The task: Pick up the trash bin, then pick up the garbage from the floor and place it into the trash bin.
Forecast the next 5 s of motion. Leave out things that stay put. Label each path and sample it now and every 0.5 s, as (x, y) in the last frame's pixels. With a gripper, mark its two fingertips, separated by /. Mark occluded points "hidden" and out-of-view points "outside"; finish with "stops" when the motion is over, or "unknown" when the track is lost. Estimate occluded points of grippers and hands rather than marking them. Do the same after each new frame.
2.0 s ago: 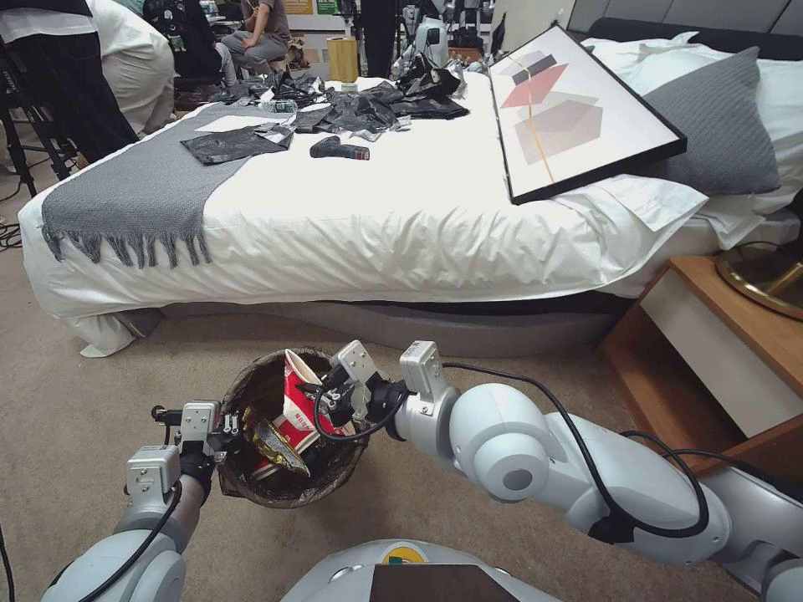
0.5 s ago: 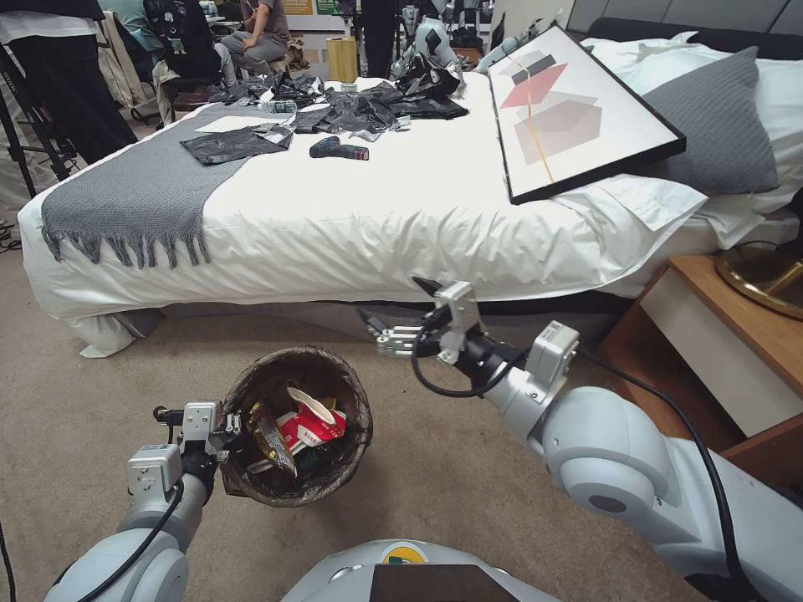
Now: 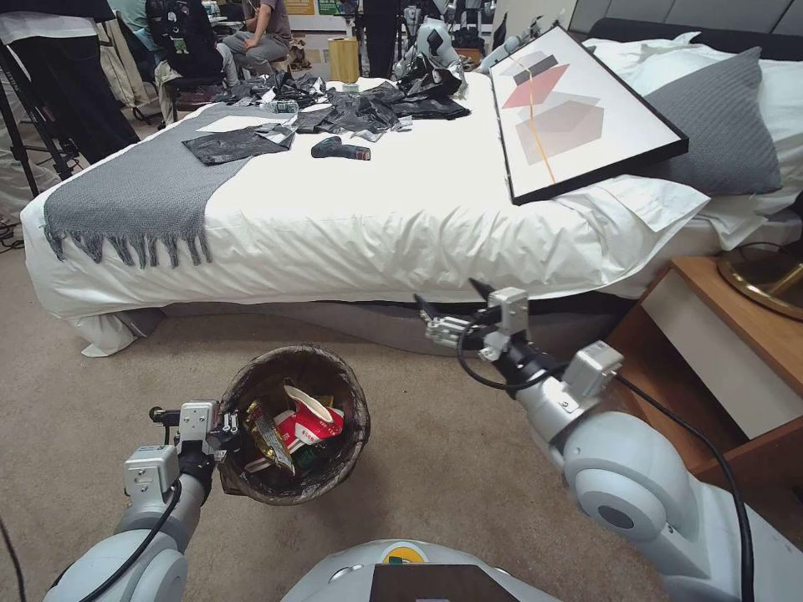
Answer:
robot's right gripper: (453, 288)/(403, 306) (537, 301)/(479, 312) (562, 315)/(495, 321) (550, 322)/(486, 328) (546, 325)/(483, 331) (549, 323)/(486, 329) stops

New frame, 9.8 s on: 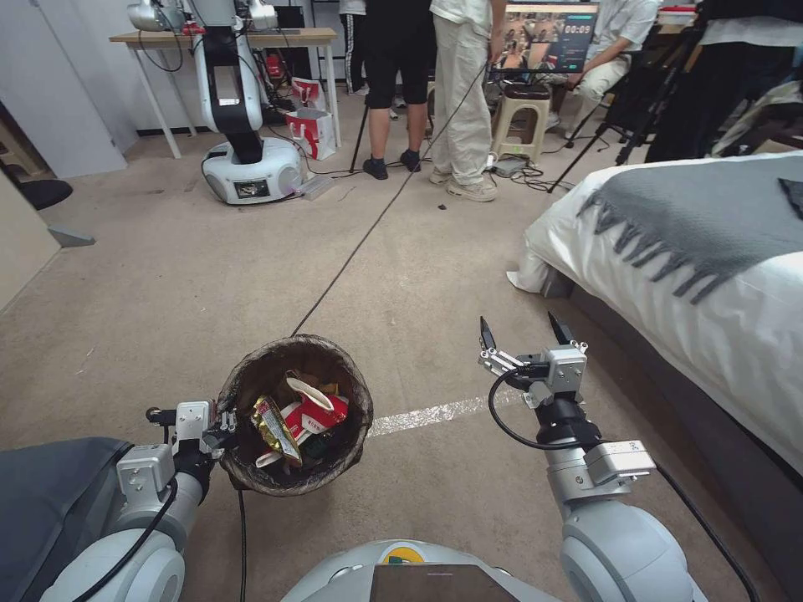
trash bin with dark liner: (295, 415) (295, 414) (294, 415) (296, 436) (305, 445) (311, 445) (316, 441) (323, 445) (327, 449) (334, 454) (336, 459)
red and white paper cup: (319, 405) (320, 403) (316, 404) (317, 427) (326, 436) (332, 437) (338, 432) (343, 437) (348, 442) (354, 447) (354, 451)
robot's left gripper: (235, 394)/(236, 394) (234, 393)/(235, 393) (232, 394)/(233, 394) (232, 414)/(232, 414) (248, 423)/(249, 423) (254, 425)/(254, 425) (263, 417)/(263, 417) (270, 424)/(270, 424) (275, 429)/(275, 429) (281, 435)/(282, 435) (285, 440)/(285, 440)
robot's right gripper: (548, 316)/(484, 321) (549, 314)/(485, 318) (545, 313)/(482, 318) (547, 312)/(483, 317) (544, 314)/(481, 318) (527, 311)/(468, 318) stops

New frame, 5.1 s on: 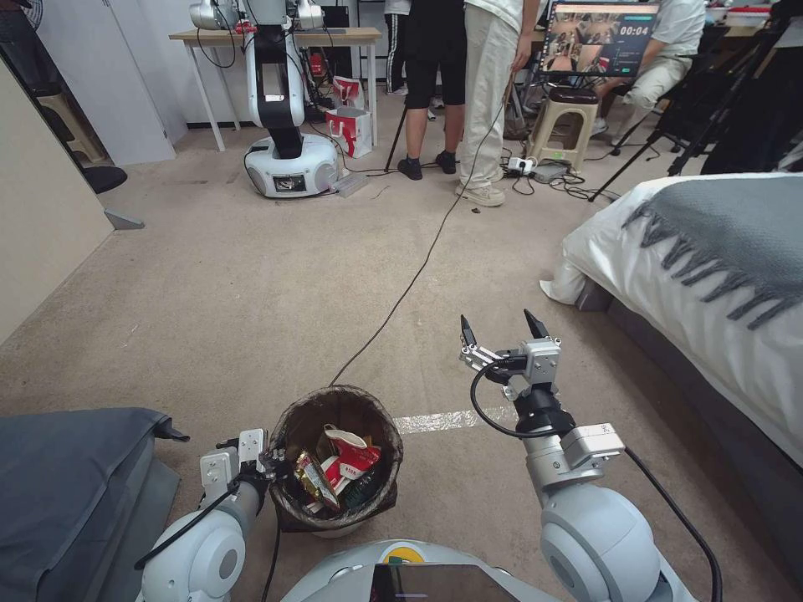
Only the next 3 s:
robot's left gripper: (286, 441)/(286, 441) (288, 445)/(289, 445) (289, 447)/(292, 446) (275, 447)/(305, 441) (252, 437)/(303, 427) (235, 417)/(291, 408) (167, 341)/(242, 337)
robot's right gripper: (524, 314)/(465, 319) (525, 313)/(466, 318) (525, 314)/(466, 318) (523, 314)/(464, 319) (523, 314)/(464, 319) (526, 312)/(467, 317) (558, 324)/(495, 322)

